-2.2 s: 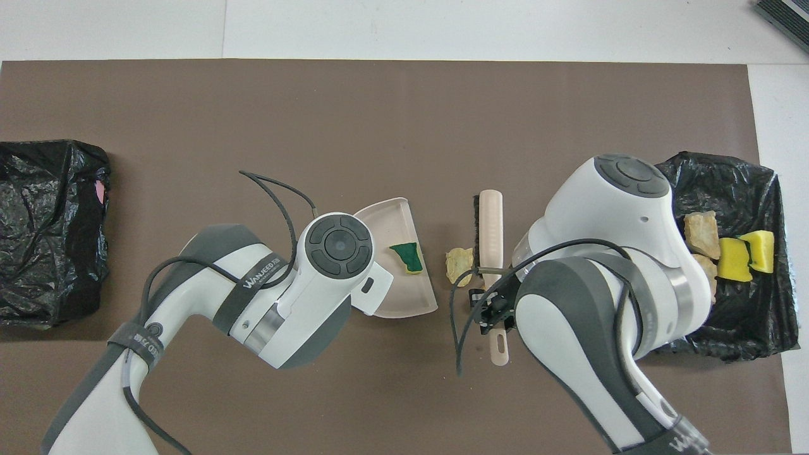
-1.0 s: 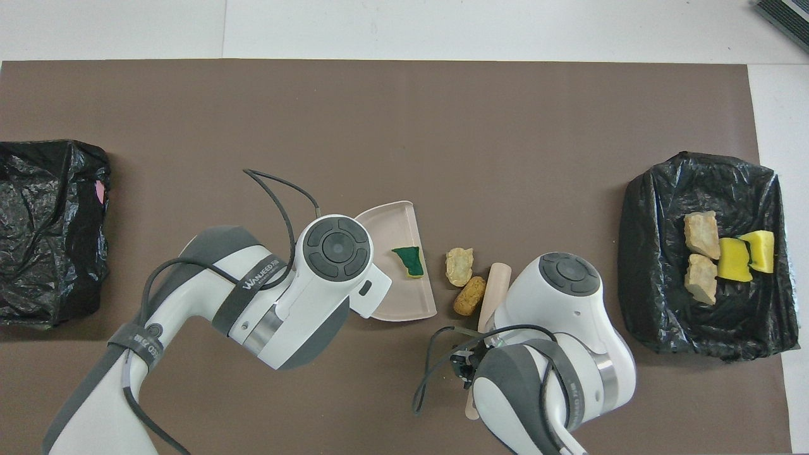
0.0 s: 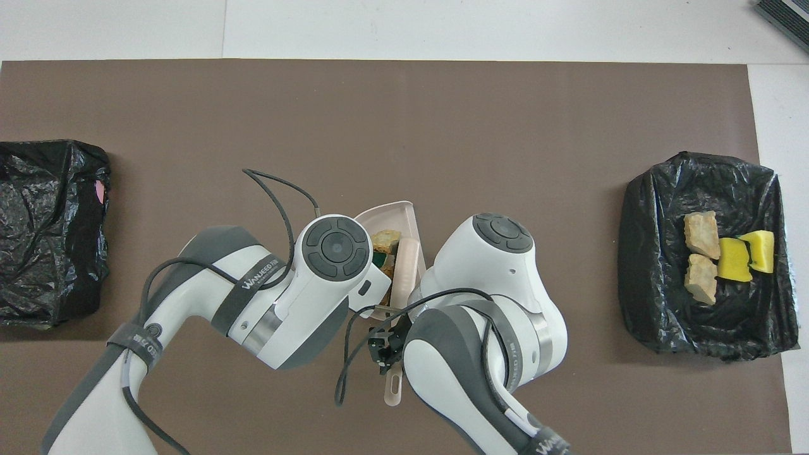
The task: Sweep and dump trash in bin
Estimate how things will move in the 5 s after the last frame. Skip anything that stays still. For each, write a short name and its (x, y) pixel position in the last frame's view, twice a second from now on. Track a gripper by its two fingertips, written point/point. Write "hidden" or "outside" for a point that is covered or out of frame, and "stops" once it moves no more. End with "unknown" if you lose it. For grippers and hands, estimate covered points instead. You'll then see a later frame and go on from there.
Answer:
beige dustpan: (373, 263) (373, 263) (362, 261) (344, 249) (294, 230) (178, 209) (75, 213) (9, 206) hidden hidden hidden
beige hand brush: (402, 318) (418, 315) (454, 300) (464, 301) (441, 327) (413, 372) stops
green and yellow sponge piece: (375, 258) (375, 258) (366, 251) (346, 237) (291, 220) (169, 201) (67, 206) (3, 200) hidden hidden hidden
pale yellow pastry piece: (387, 241) (389, 244) (394, 244) (378, 230) (325, 211) (206, 189) (107, 194) (28, 186) hidden hidden (33, 206)
brown nugget: (387, 268) (387, 274) (373, 280) (354, 267) (301, 249) (181, 233) (81, 240) (9, 234) hidden hidden (27, 262)
robot's left gripper: (323, 282)/(321, 266) (323, 282)/(320, 265) (315, 272)/(314, 256) (296, 255)/(296, 239) (238, 239)/(238, 221) (100, 229)/(99, 209) outside outside outside outside outside
robot's right gripper: (398, 372)/(384, 370) (423, 369)/(408, 368) (483, 351)/(467, 354) (483, 352)/(467, 353) (440, 380)/(425, 379) (420, 424)/(405, 423) (412, 425)/(398, 424) (414, 425)/(400, 424) (415, 423)/(395, 422) (422, 406)/(372, 405) (455, 318)/(404, 314)

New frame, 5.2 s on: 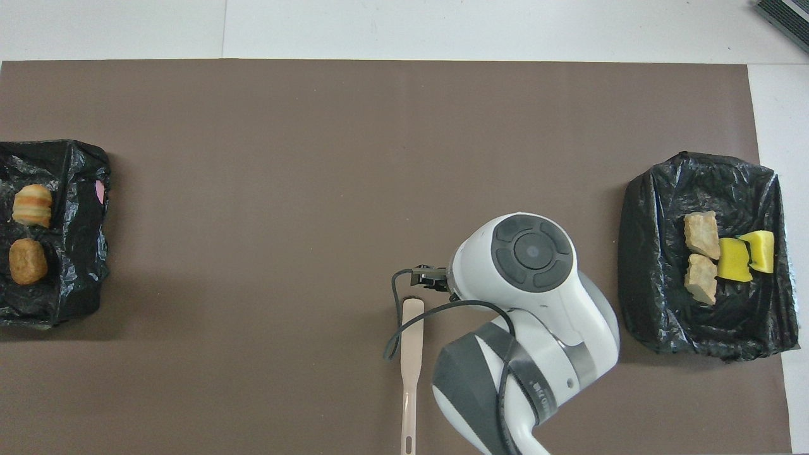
beige dustpan: hidden hidden hidden hidden (3, 215) (57, 204) (156, 201) (263, 196) (340, 193) (395, 194) (419, 197)
pale yellow pastry piece: (33, 206) (42, 185) (42, 185) (42, 185) (42, 185) hidden hidden (42, 185) stops
robot's left gripper: outside outside outside outside outside outside (79, 234)/(68, 217) (232, 239)/(217, 229) (327, 236)/(310, 232) (393, 229)/(376, 227) (423, 232)/(407, 231)
robot's right gripper: (480, 289)/(428, 283) (591, 226)/(534, 224) (712, 222)/(647, 222) (786, 224)/(710, 225) outside/(744, 243) outside/(747, 243) outside/(757, 242) outside/(754, 242) outside/(754, 242) outside/(752, 242) outside/(750, 241)

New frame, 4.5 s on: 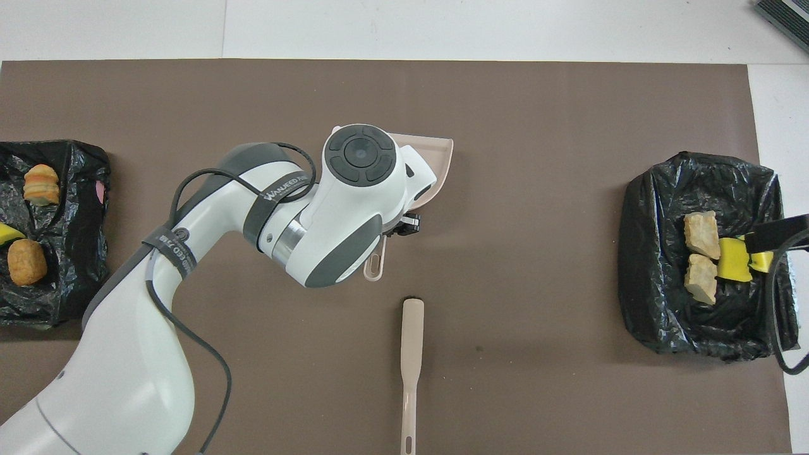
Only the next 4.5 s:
beige dustpan: (393, 193) (418, 197) (423, 201) stops
robot's left gripper: (389, 230)/(372, 227) (423, 232)/(407, 231) (431, 233)/(406, 232) (427, 225)/(379, 223) (342, 203)/(287, 205) (172, 206)/(106, 200) (75, 221)/outside (57, 235)/outside (61, 240)/outside (61, 241)/outside

